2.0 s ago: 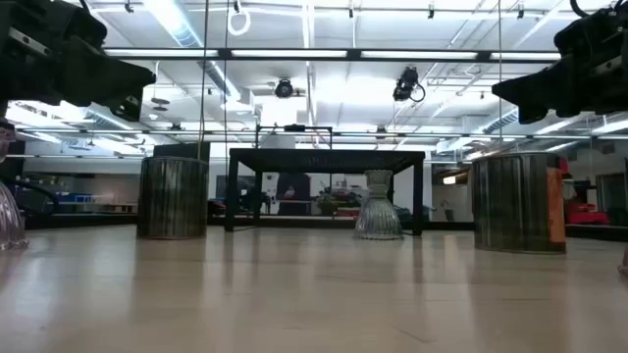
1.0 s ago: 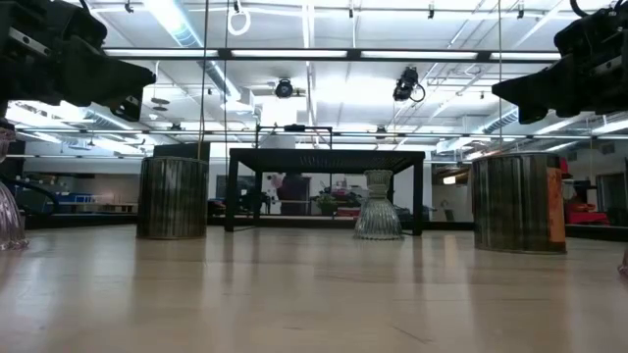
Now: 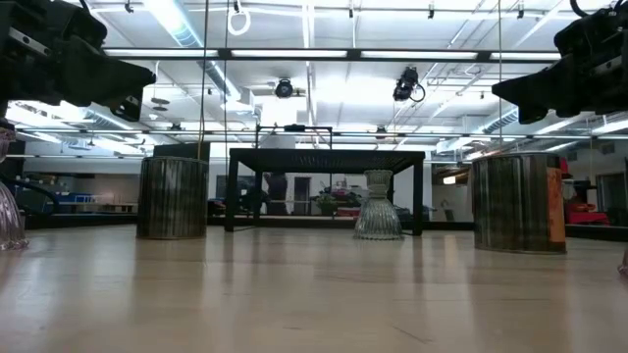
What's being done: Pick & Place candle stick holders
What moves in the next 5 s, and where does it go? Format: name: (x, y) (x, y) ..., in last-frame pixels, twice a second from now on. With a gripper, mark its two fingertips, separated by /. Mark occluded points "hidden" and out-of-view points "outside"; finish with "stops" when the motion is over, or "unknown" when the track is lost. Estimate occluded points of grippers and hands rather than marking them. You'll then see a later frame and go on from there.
robot's left gripper: (149, 77)/(145, 75) (149, 77)/(145, 75) (149, 78)/(145, 75) (149, 77)/(145, 75) (149, 77)/(145, 75) (149, 77)/(145, 75) (149, 77)/(145, 75) (152, 49)/(148, 46) (147, 7)/(147, 6) outside outside

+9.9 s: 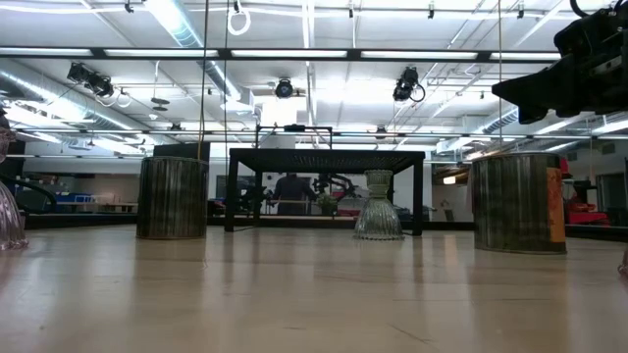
robot's left gripper: outside (147, 29)/(145, 26) (129, 31)/(127, 27) (113, 45)/(111, 41) (93, 98)/(91, 95) (115, 124)/(114, 121) (117, 148)/(117, 145) (123, 152)/(120, 138) (116, 174)/(108, 154) (127, 191)/(124, 174) (144, 179)/(144, 164)

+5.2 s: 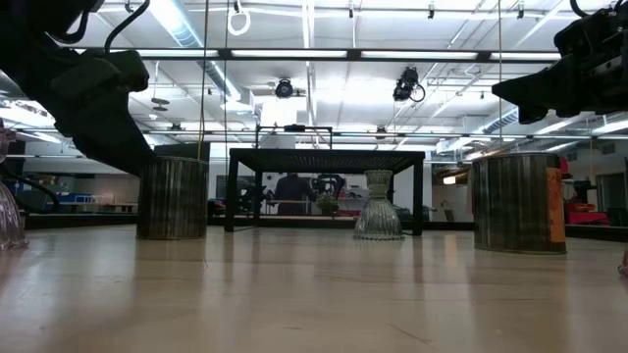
dark ribbed cylindrical glass candle holder: (173, 198) (173, 198) (173, 198) (174, 198) (180, 198) (183, 198) (184, 198) (185, 195) (190, 187) (202, 168) (238, 115)
robot's left gripper: (149, 175)/(152, 162) (147, 177)/(149, 162) (153, 179)/(157, 163) (164, 175)/(166, 165) (177, 182)/(180, 176) (181, 182)/(188, 178) (181, 182)/(189, 176) (181, 182)/(189, 177) (182, 181)/(189, 176) (200, 154)/(208, 144) (234, 103)/(247, 92)

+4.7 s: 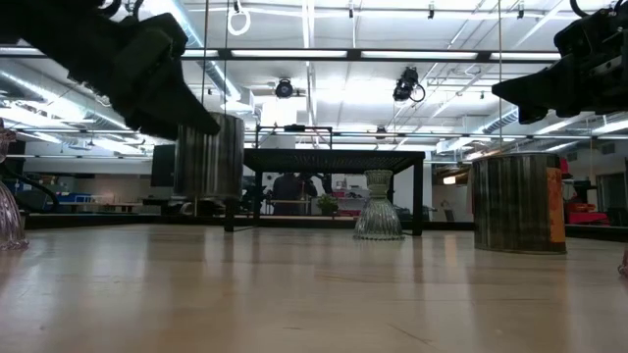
dark ribbed cylindrical glass candle holder: (209, 157) (257, 87) (273, 69) (280, 56) (286, 45) (287, 43) (291, 36) (301, 31) (315, 43) (315, 49) (318, 54)
robot's left gripper: (207, 142)/(217, 130) (250, 77)/(265, 65) (263, 59)/(281, 47) (271, 49)/(289, 37) (275, 37)/(293, 24) (274, 37)/(292, 24) (282, 33)/(296, 15) (290, 24)/(305, 7) (307, 42)/(322, 26) stops

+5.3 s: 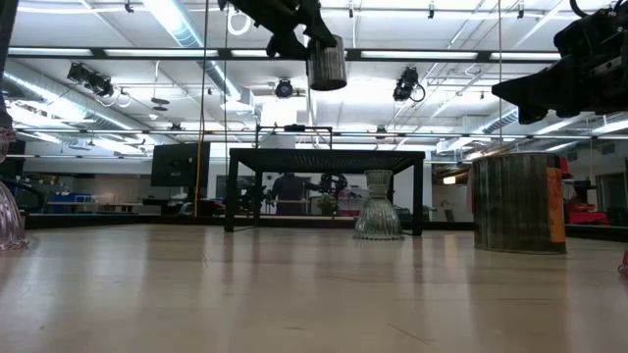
dark ribbed cylindrical glass candle holder: (326, 63) (327, 74) (325, 87) (325, 94) (326, 101) (327, 108) (328, 121) (328, 128) (322, 138) stops
robot's left gripper: (317, 57)/(334, 44) (320, 69)/(335, 59) (316, 77)/(332, 67) (321, 97)/(340, 89) (318, 85)/(337, 78) (316, 95)/(335, 88) (319, 113)/(339, 107) (319, 120)/(339, 113) (313, 127)/(334, 122) stops

